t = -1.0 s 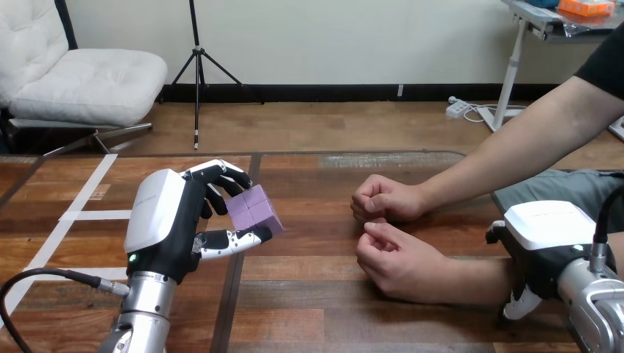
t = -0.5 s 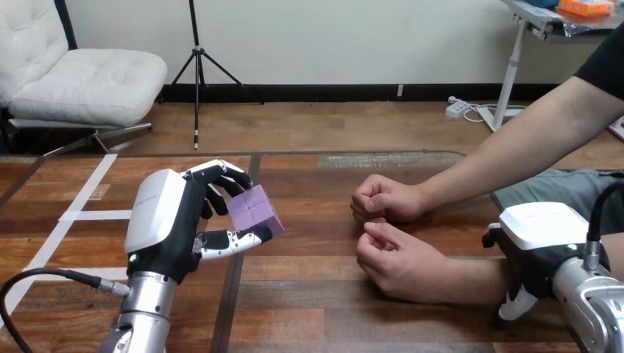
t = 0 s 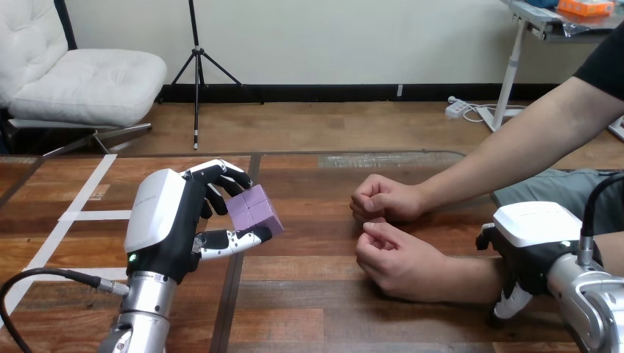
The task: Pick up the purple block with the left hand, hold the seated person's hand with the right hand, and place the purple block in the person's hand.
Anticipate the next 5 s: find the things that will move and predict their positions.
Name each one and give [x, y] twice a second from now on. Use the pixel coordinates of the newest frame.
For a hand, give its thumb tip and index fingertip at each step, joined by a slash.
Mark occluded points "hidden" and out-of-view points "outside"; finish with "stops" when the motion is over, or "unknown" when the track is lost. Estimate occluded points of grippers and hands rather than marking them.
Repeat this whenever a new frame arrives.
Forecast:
right robot hand: [495, 319]/[481, 246] [489, 321]/[474, 251] [485, 324]/[469, 255] [484, 323]/[471, 255] [484, 321]/[474, 254] [485, 318]/[475, 253] [487, 316]/[475, 252] [484, 312]/[473, 249] [482, 307]/[473, 246] [480, 304]/[473, 244] [480, 302]/[473, 243]

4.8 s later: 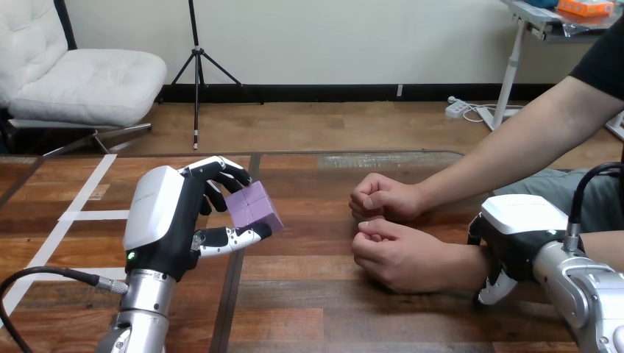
purple block: [254, 210] [269, 210] [308, 203] [332, 197] [344, 196] [344, 200] [339, 203] [332, 202] [326, 198] [324, 199] [324, 205]
left robot hand: [268, 229]/[249, 181] [282, 230]/[262, 180] [320, 224]/[301, 173] [343, 220]/[325, 165] [354, 219]/[338, 162] [354, 224]/[340, 166] [350, 229]/[336, 171] [345, 226]/[329, 169] [339, 223]/[323, 166] [338, 224]/[321, 167] [339, 232]/[322, 164]
right robot hand: [480, 302]/[473, 243] [480, 301]/[473, 243] [478, 299]/[471, 238] [475, 290]/[470, 227] [471, 282]/[468, 215] [467, 280]/[461, 210] [461, 280]/[451, 207] [453, 282]/[441, 203] [441, 281]/[429, 200] [439, 279]/[424, 199] [437, 280]/[417, 197]
person's left hand (nearer): [361, 226]/[371, 239] [359, 229]/[369, 242] [357, 218]/[335, 253] [372, 187]/[323, 246] [374, 158]/[322, 231] [376, 153]/[319, 225] [365, 157]/[308, 211] [343, 158]/[299, 207] [335, 156]/[296, 205] [332, 158]/[295, 206] [331, 167]/[296, 212]

